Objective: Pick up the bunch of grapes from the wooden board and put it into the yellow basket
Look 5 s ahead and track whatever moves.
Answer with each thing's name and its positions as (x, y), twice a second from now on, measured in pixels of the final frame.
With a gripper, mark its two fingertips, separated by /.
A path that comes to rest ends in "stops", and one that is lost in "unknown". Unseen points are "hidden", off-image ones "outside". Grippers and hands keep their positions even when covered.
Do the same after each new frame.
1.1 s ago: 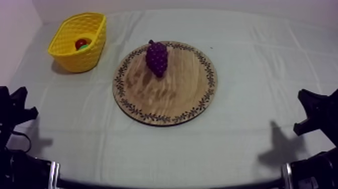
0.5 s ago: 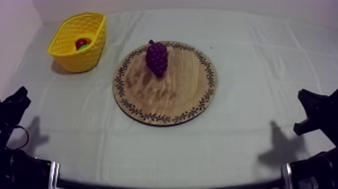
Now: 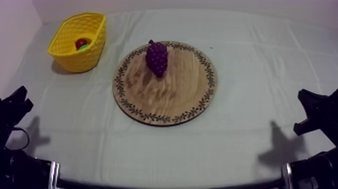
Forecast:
robot's left gripper: (26, 91)/(26, 91) (14, 57)/(14, 57) outside outside (144, 10)/(144, 10) (155, 24)/(157, 24) (134, 30)/(169, 29) (136, 43)/(170, 42) (142, 54)/(174, 54) (144, 58)/(174, 58) (151, 61)/(172, 64)

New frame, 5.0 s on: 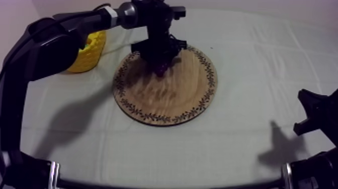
purple bunch of grapes: (159, 59) (134, 45) (81, 36) (60, 32) (68, 29) (75, 36) (77, 41) (80, 45) stops
robot's left gripper: (151, 61)/(172, 64) (137, 45)/(159, 47) (73, 42)/(96, 46) (52, 20)/(74, 19) (68, 32)/(88, 30) (74, 37)/(93, 37) (68, 37)/(96, 35) (59, 25)/(80, 20) (31, 12)/(34, 11) (6, 34)/(7, 33) (21, 83)/(22, 83)

